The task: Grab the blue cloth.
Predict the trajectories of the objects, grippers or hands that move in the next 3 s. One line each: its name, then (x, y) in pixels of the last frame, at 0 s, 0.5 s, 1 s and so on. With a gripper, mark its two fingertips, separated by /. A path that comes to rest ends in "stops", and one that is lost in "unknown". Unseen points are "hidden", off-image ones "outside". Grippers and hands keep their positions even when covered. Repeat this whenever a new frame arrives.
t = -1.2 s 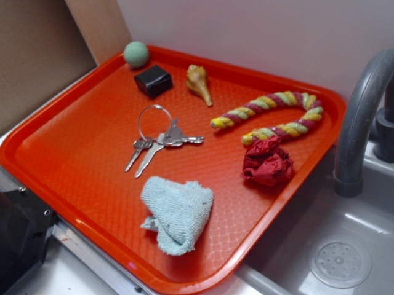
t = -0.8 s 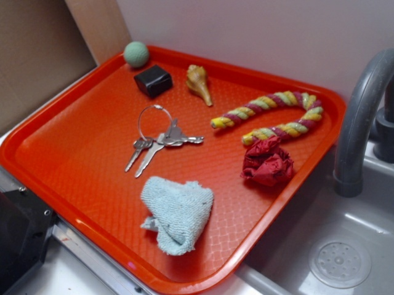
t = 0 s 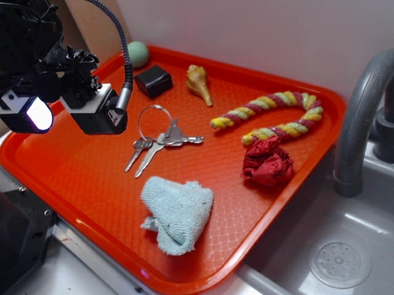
light blue cloth: (177, 214) (178, 214) (179, 217) (180, 220) (154, 178) (123, 125) (103, 93)
black robot gripper: (44, 126)/(94, 128) (55, 134)/(104, 137) (108, 172)/(156, 181) (161, 211)/(209, 226) (146, 184)/(181, 195) (115, 140)/(134, 145) (96, 114)/(106, 116)

